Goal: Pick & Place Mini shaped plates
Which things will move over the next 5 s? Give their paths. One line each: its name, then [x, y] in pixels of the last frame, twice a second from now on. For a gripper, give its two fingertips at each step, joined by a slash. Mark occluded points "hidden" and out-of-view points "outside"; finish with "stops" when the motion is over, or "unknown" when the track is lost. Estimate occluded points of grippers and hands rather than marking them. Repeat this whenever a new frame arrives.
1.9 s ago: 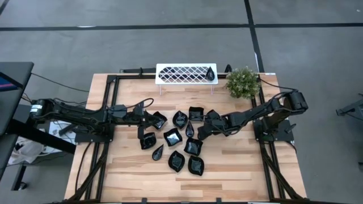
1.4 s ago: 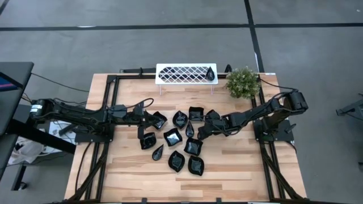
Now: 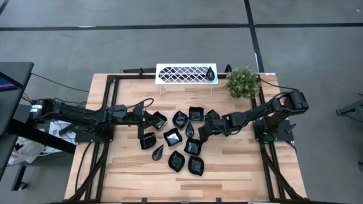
black teardrop mini plate: [202, 131] [204, 127] [208, 114] [208, 90] [208, 73] [209, 70] [209, 70] [210, 71] stops
robot's right gripper: [205, 130]/[205, 130] [206, 125]/[206, 125] [210, 111]/[210, 111] [210, 83]/[210, 83] [209, 68]/[209, 68] [211, 65]/[211, 65] [212, 66]/[212, 66] [212, 67]/[212, 67] [211, 68]/[213, 67] [212, 64]/[214, 63] [207, 84]/[209, 82]

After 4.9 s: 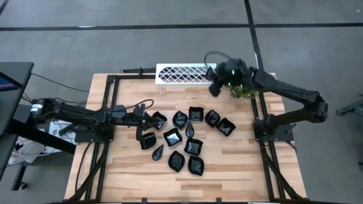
robot's left gripper: [160, 122]/[159, 124] [165, 135]/[165, 138] [161, 136]/[161, 138] [160, 142]/[160, 145] [161, 143]/[160, 145] [161, 142]/[161, 146] [161, 143]/[161, 147] [162, 143]/[162, 147] [162, 144]/[162, 148] stops
robot's right gripper: [209, 77]/[210, 75] [202, 115]/[203, 112] [204, 132]/[204, 129] [201, 137]/[201, 134] stops

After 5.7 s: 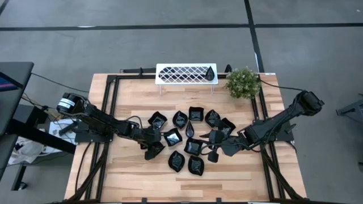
black teardrop mini plate: [158, 150] [158, 146] [164, 130] [167, 107] [175, 103] [180, 102] stops
robot's left gripper: [163, 146]/[163, 147] [164, 144]/[164, 144] [167, 120]/[167, 120] [164, 90]/[164, 90] [173, 96]/[173, 96] [178, 96]/[178, 96] stops
robot's right gripper: [199, 138]/[200, 136] [199, 138]/[200, 136] [200, 132]/[201, 130] [195, 121]/[196, 119] [188, 114]/[190, 111] [191, 117]/[193, 115] [189, 111]/[191, 108] [184, 108]/[187, 103] [182, 103]/[187, 97] [183, 101]/[186, 96] [183, 100]/[186, 97]

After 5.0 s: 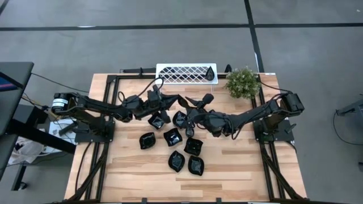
black teardrop mini plate: [183, 101] [183, 101] [183, 101] [183, 101] [183, 101] [184, 101] [184, 102] [185, 101] [188, 98] [195, 86] [205, 72]
robot's left gripper: [179, 96]/[179, 96] [179, 96]/[179, 97] [179, 96]/[179, 97] [179, 97]/[179, 97] [179, 97]/[179, 97] [179, 97]/[179, 97] [179, 97]/[179, 97] [178, 95]/[180, 98] [175, 93]/[177, 97] [155, 91]/[156, 95] [151, 91]/[152, 95]
robot's right gripper: [183, 100]/[186, 97] [184, 100]/[185, 98] [184, 99]/[185, 97] [182, 99]/[184, 97] [182, 99]/[184, 97] [183, 98]/[183, 98] [183, 98]/[183, 98] [183, 98]/[183, 98] [186, 96]/[186, 96] [196, 82]/[196, 82] [209, 67]/[209, 67]

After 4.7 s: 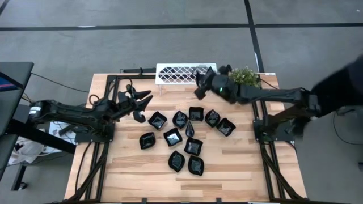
black teardrop mini plate: [199, 79] [208, 70] [208, 71] stops
robot's right gripper: [201, 75]/[201, 75] [210, 66]/[211, 66] [211, 67]/[211, 67] [210, 67]/[211, 67] [210, 66]/[212, 65] [220, 62]/[223, 60] [209, 75]/[211, 73] [193, 110]/[194, 108] [193, 119]/[194, 117] [190, 128]/[191, 126] [189, 129]/[190, 127]

